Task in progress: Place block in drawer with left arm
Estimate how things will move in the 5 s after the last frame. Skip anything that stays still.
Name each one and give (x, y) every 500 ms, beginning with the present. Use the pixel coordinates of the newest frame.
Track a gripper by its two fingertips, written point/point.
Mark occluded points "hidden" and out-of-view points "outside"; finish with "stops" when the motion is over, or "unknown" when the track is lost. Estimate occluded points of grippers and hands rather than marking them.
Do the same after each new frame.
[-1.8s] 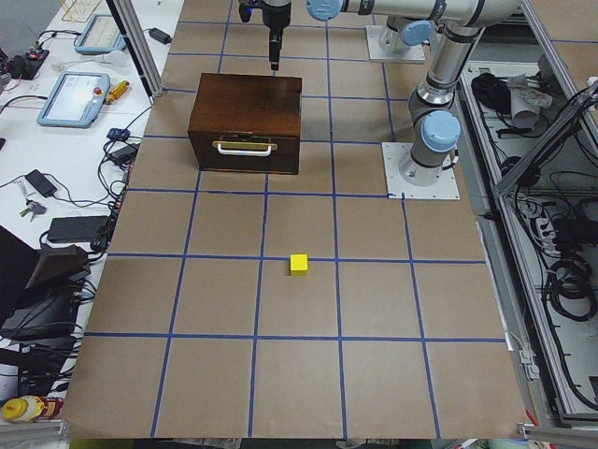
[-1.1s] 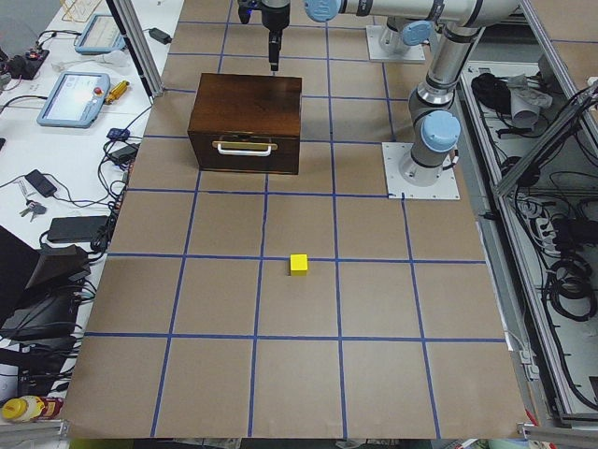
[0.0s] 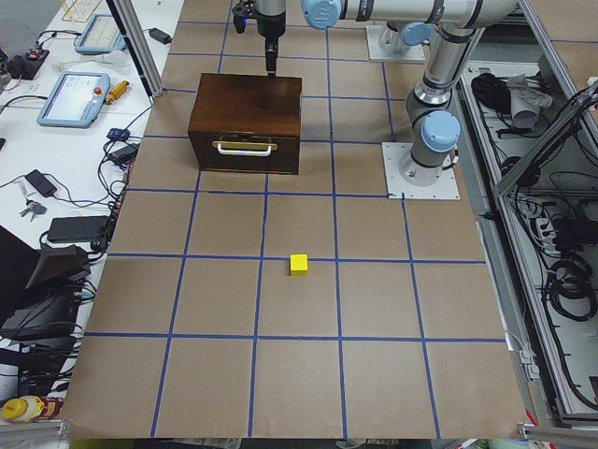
robot's left gripper: (272, 78)/(274, 59) (268, 103)/(269, 82) (272, 132)/(269, 109) (279, 165)/(272, 141) (264, 177)/(257, 150) (250, 184)/(250, 156) (246, 183)/(246, 156) (246, 179)/(246, 151) (247, 176)/(248, 149) (247, 178)/(248, 152) (247, 184)/(247, 157)

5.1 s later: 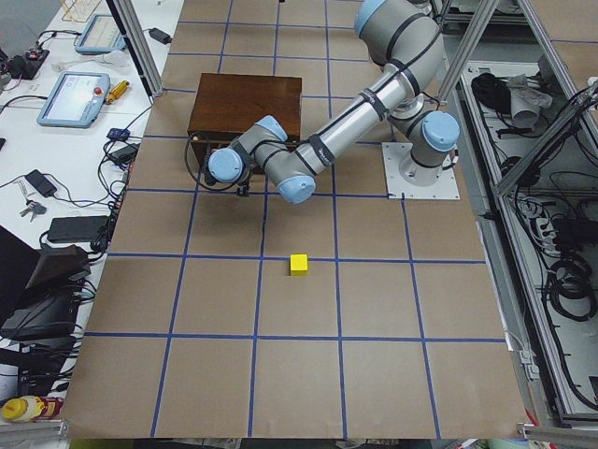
wooden drawer with white handle: (244, 150) (243, 155) (243, 160) (242, 163) stops
robot's left gripper: (248, 186)/(247, 159) (250, 200)/(250, 173) (254, 211)/(253, 184) (259, 218)/(258, 191) (259, 219)/(258, 192) (258, 216)/(258, 187) (263, 201)/(265, 171) (278, 162)/(280, 133) (285, 117)/(285, 91) (287, 91)/(285, 68) (277, 84)/(277, 65)

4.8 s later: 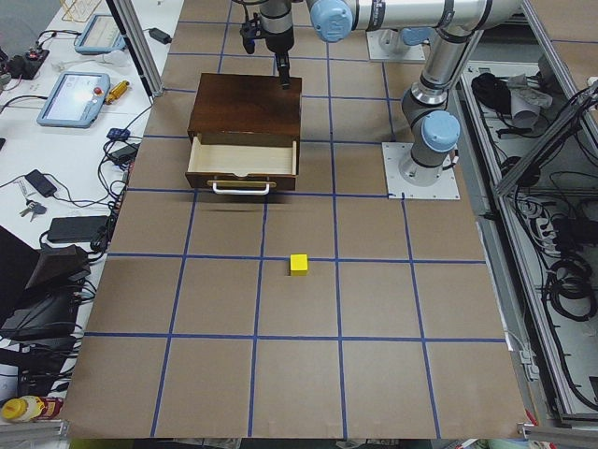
robot's left gripper: (282, 85)/(281, 65) (273, 83)/(273, 64) (273, 81)/(273, 62) (278, 99)/(278, 79) (288, 155)/(294, 130) (295, 202)/(310, 178) (298, 237)/(321, 219) (294, 249)/(321, 238) (289, 252)/(317, 249) (289, 256)/(317, 256) (287, 262)/(315, 262)

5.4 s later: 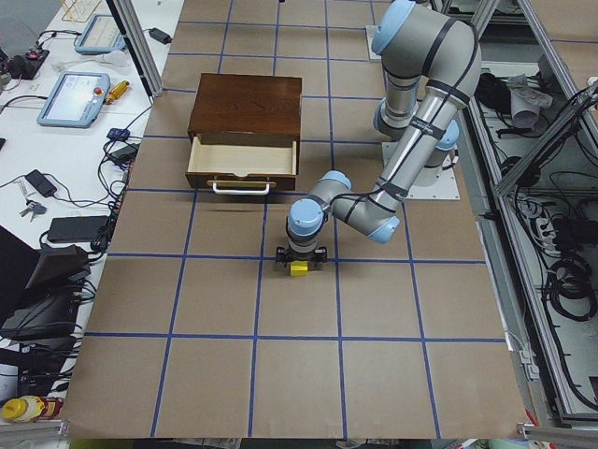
yellow block: (298, 265) (299, 265) (300, 265) (300, 266) (294, 258) (277, 234) (261, 209) (249, 178) (239, 151) (240, 156) (241, 161)
robot's left gripper: (286, 265)/(314, 265) (287, 266)/(314, 266) (292, 267)/(308, 267) (292, 267)/(308, 267) (291, 267)/(307, 267) (280, 253)/(297, 252) (252, 212)/(271, 211) (236, 169)/(254, 170) (233, 154)/(250, 155) (236, 166)/(252, 167) (235, 165)/(254, 166)

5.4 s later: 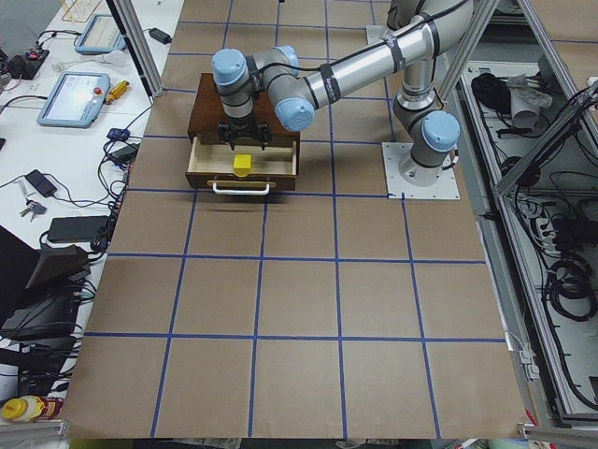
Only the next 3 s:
robot's left gripper: (235, 150)/(263, 150) (257, 124)/(285, 118) (273, 106)/(298, 92) (283, 84)/(295, 66) (288, 72)/(289, 53) stops

